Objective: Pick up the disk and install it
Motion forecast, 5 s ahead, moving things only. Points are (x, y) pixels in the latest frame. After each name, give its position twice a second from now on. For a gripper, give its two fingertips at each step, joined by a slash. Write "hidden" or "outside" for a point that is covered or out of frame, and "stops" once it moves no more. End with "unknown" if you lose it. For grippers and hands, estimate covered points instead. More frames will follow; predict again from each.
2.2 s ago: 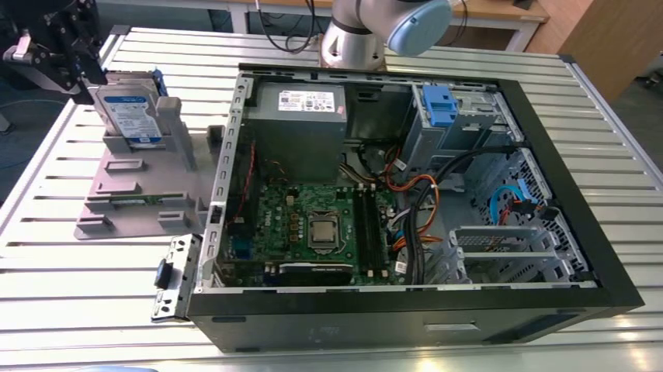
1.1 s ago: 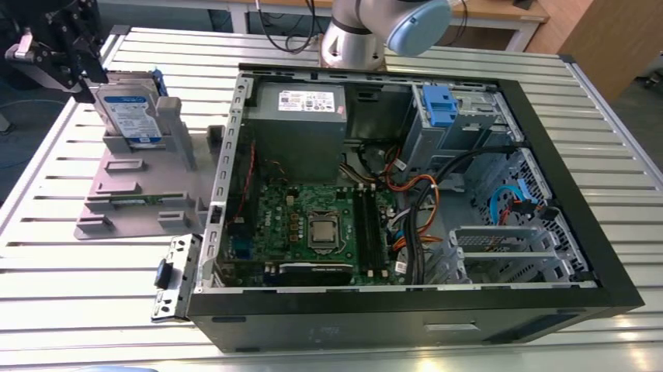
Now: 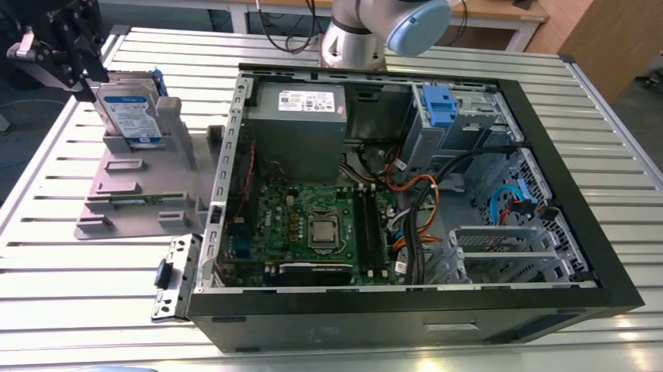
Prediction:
gripper: (104, 86)/(92, 104) (105, 85)/(92, 103) (105, 84)/(93, 103) (105, 84)/(93, 102) (106, 83)/(93, 101) (106, 82)/(94, 101) (106, 82)/(94, 100) (107, 80)/(95, 98) (108, 78)/(96, 96) stops

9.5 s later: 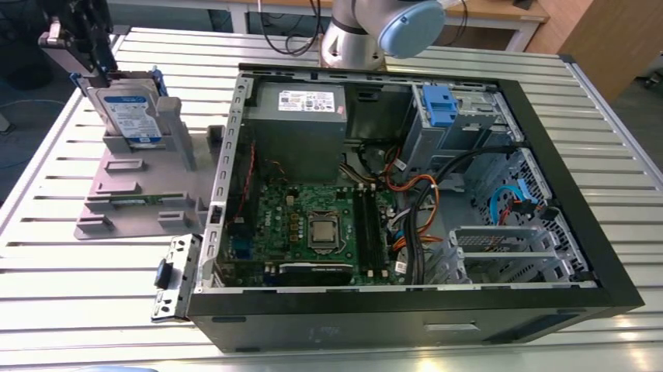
gripper: (113, 74)/(105, 91) (114, 76)/(106, 92) (115, 78)/(108, 95) (116, 79)/(108, 96) (116, 80)/(108, 97) (115, 82)/(108, 99) (115, 84)/(108, 101) (116, 86)/(109, 103) stops

